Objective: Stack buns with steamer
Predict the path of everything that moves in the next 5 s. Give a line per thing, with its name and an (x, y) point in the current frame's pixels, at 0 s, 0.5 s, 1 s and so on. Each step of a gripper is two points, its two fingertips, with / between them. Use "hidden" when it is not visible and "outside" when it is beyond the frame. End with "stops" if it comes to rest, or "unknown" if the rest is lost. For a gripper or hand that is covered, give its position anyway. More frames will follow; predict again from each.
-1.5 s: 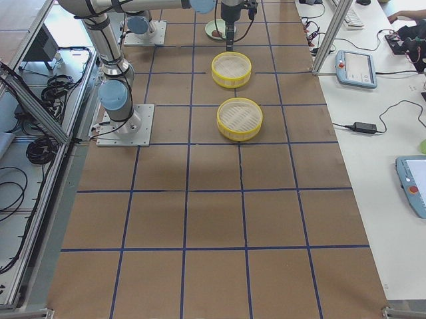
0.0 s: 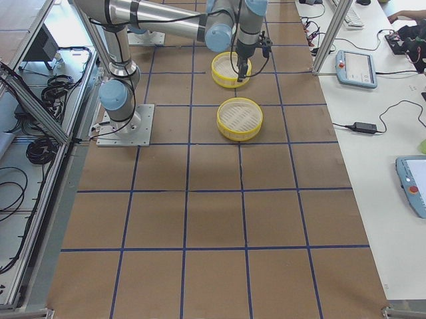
yellow steamer basket: (240, 119) (240, 119) (240, 119) (239, 116) (237, 104) (235, 95) (234, 92) (232, 81) (231, 70) (232, 64) (233, 63)
right gripper: (240, 82)/(242, 78) (241, 102)/(243, 98) (243, 123)/(245, 119) (244, 136)/(245, 132) (242, 122)/(243, 119) (241, 113)/(242, 110) (240, 111)/(241, 107) (239, 98)/(241, 95) (238, 86)/(240, 83) (237, 80)/(238, 76) (238, 79)/(240, 76)
left gripper: outside outside outside (223, 29)/(224, 26) (222, 30)/(223, 27) (222, 30)/(223, 26) (225, 26)/(227, 23) (227, 27)/(228, 24) (228, 28)/(230, 25) (228, 36)/(230, 33) (228, 33)/(229, 31)

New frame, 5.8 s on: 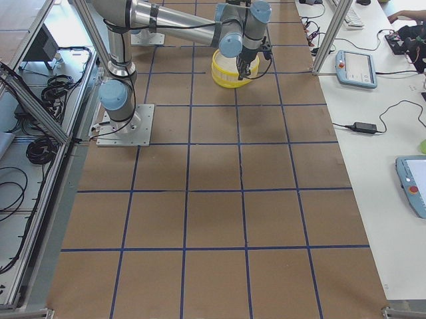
brown bun: hidden hidden hidden hidden hidden hidden hidden hidden (235, 47) (230, 58) (226, 64)
right gripper: (241, 80)/(242, 76) (239, 77)/(241, 73) (238, 73)/(239, 71) (237, 73)/(238, 70) (236, 75)/(237, 71) (238, 74)/(239, 70) (237, 66)/(239, 62) (230, 56)/(231, 52) (225, 49)/(226, 45) stops
left gripper: (226, 28)/(228, 25) (223, 30)/(224, 27) (220, 31)/(221, 28) (219, 30)/(220, 27) (220, 27)/(221, 24) (222, 26)/(224, 23) (228, 31)/(229, 28) (232, 39)/(233, 36) (235, 44)/(236, 41) stops

